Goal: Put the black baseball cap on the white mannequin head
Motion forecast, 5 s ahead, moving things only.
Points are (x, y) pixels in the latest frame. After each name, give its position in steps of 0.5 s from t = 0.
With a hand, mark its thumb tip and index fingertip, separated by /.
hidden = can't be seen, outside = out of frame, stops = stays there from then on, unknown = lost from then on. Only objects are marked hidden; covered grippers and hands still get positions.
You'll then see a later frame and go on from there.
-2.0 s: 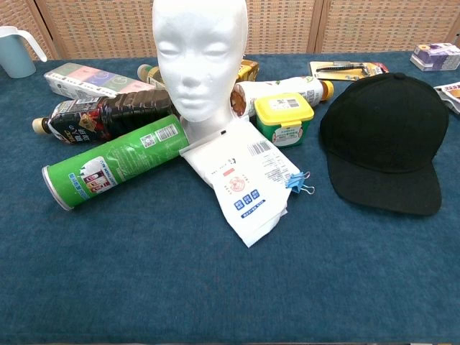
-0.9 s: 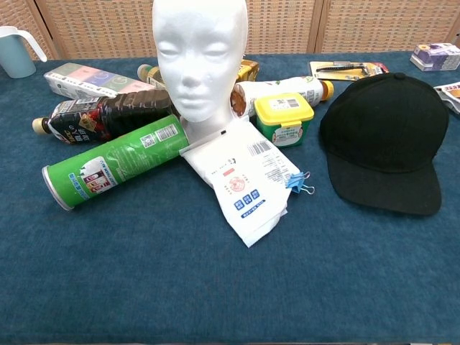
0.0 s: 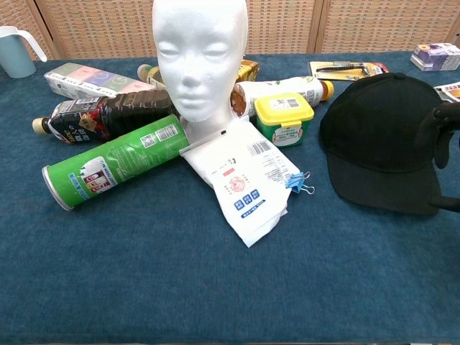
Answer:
black baseball cap: (385, 142) (385, 142) (385, 142) (385, 142) (385, 137) (385, 111) (383, 88) (383, 80) (384, 74) (384, 30) (364, 0)
five-fingered robot hand: (430, 201)/(420, 144) (408, 206)/(392, 160) (389, 212)/(384, 177) (387, 211)/(388, 187) (390, 204)/(395, 184) (398, 165)/(402, 152) (396, 130)/(399, 115) (392, 113)/(397, 101) (400, 97)/(405, 80) (424, 40)/(428, 14) outside

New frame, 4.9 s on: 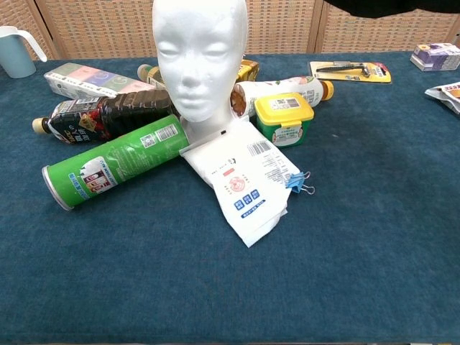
black baseball cap: (375, 0) (320, 0) (293, 0) (265, 0) (240, 0) (227, 0) (216, 0) (206, 0) (197, 2) (201, 24) (201, 25)
five-fingered robot hand: outside outside outside outside outside (252, 0)/(243, 0) (238, 0)/(230, 0) (219, 15)/(213, 2) (201, 37)/(197, 16) (216, 65)/(195, 30) (244, 60)/(213, 4)

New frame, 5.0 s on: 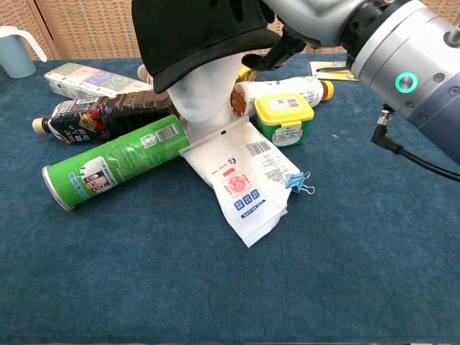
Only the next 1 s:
five-fingered robot hand: (244, 60)/(213, 4) (327, 50)/(305, 8) outside

